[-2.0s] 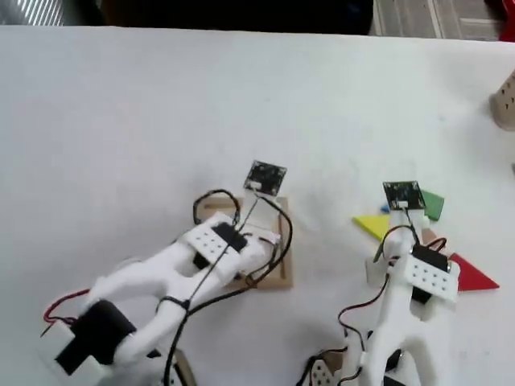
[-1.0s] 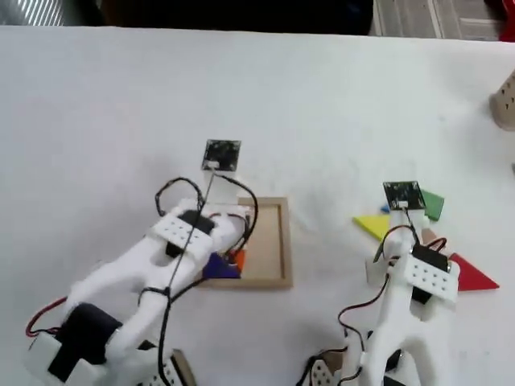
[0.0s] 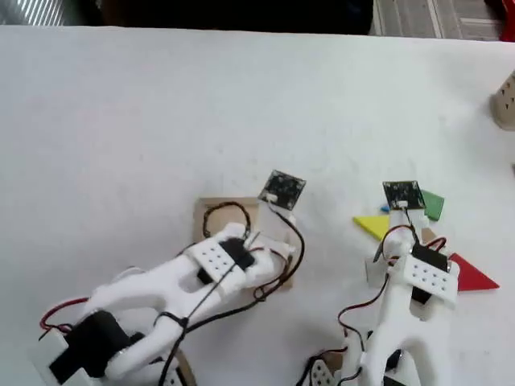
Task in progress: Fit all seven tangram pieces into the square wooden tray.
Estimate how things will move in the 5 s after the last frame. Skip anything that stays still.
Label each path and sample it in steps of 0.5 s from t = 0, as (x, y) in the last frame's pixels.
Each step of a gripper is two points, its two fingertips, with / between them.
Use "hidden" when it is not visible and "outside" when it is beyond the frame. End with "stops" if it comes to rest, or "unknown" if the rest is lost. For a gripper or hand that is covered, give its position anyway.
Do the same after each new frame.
orange parallelogram: hidden hidden (264, 255) (266, 250) hidden hidden hidden hidden hidden (259, 233) (258, 231)
left gripper: (251, 257)/(259, 260) (242, 252)/(250, 254) (236, 251)/(244, 252) (243, 262)/(251, 264) (244, 257)/(252, 259) (243, 249)/(251, 251) (243, 240)/(251, 242) (242, 244)/(250, 245) (241, 247)/(249, 248) (234, 247)/(242, 249) (217, 245)/(225, 246)

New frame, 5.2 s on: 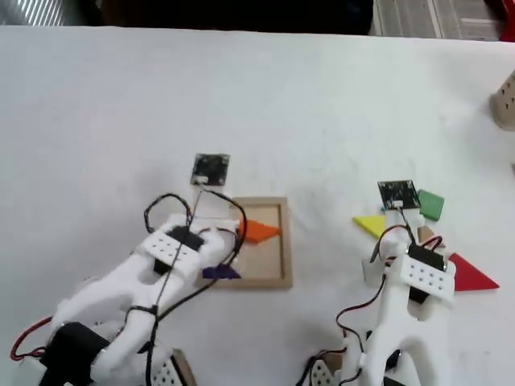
orange parallelogram: (257, 231) hidden hidden hidden (243, 242) (231, 235) (222, 229) hidden (216, 231) hidden hidden
left gripper: (211, 244)/(219, 244) (229, 234)/(237, 236) (239, 235)/(247, 236) (234, 243)/(242, 245) (225, 249)/(233, 251) (228, 246)/(236, 248) (225, 242)/(233, 244) (215, 238)/(223, 239) (226, 251)/(234, 254) (209, 243)/(217, 244) (203, 240)/(211, 242)

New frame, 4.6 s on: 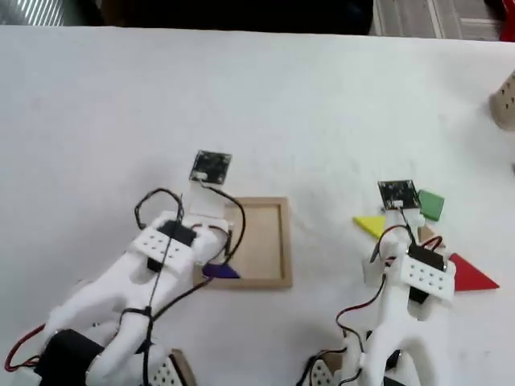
left gripper: (204, 240)/(212, 241) (203, 240)/(211, 242) (154, 241)/(163, 241) (103, 253)/(111, 249) (104, 255)/(112, 253) stops
right gripper: (381, 273)/(391, 273) (381, 273)/(391, 273) (381, 273)/(391, 273) (381, 273)/(391, 273) (381, 273)/(391, 273) (387, 274)/(398, 274) (393, 276)/(403, 276) (394, 276)/(404, 276) (410, 268)/(424, 269) (431, 257)/(449, 260) (445, 249)/(467, 253)

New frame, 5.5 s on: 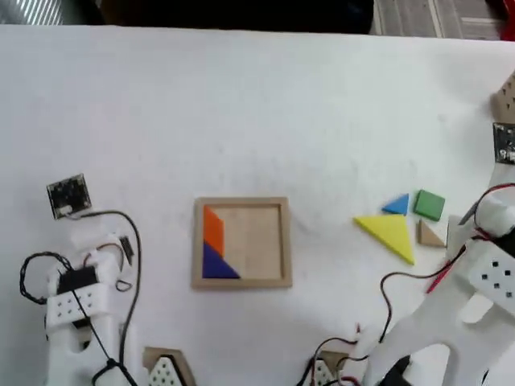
left gripper: (107, 260)/(115, 257) (105, 254)/(113, 252) (103, 248)/(111, 246) stops
right gripper: (451, 244)/(475, 249) (438, 241)/(461, 244) (424, 238)/(448, 238) (421, 237)/(442, 235) (423, 237)/(440, 235) (419, 234)/(435, 232) (413, 229)/(429, 228) (325, 236)/(340, 230) (263, 244)/(277, 234) (243, 250)/(259, 239) (273, 251)/(295, 239)

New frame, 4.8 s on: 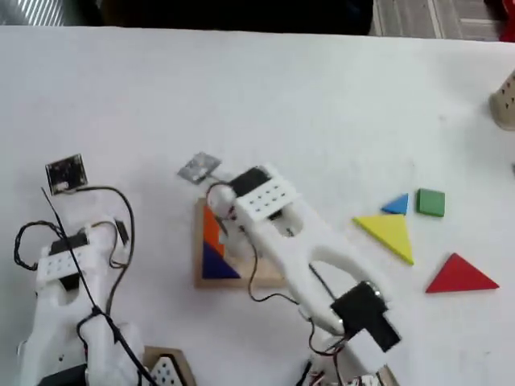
left gripper: (102, 244)/(110, 242) (102, 244)/(110, 242) (138, 240)/(146, 240) (241, 252)/(247, 257) (257, 269)/(264, 275) (256, 247)/(262, 253) (248, 238)/(255, 242) (238, 239)/(245, 243) (242, 250)/(249, 254) (250, 251)/(256, 255) (239, 240)/(246, 244)
right gripper: (239, 250)/(262, 236) (323, 253)/(344, 245) (377, 281)/(393, 280) (386, 294)/(401, 294) stops

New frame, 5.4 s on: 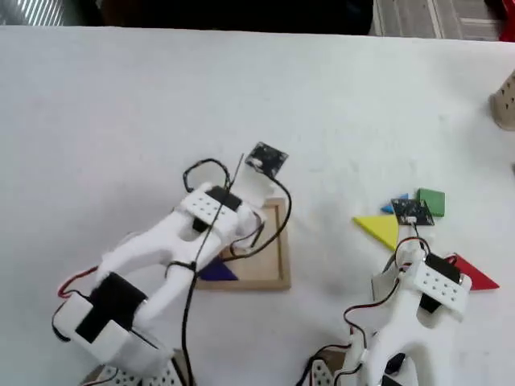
left gripper: (230, 231)/(237, 235) (242, 243)/(249, 247) (226, 243)/(233, 247) (229, 245)/(237, 249) (228, 221)/(235, 225) (223, 221)/(230, 224) (219, 220)/(226, 223) (224, 224)/(231, 228) (227, 230)/(235, 234) (224, 217)/(231, 221) (223, 218)/(230, 222)

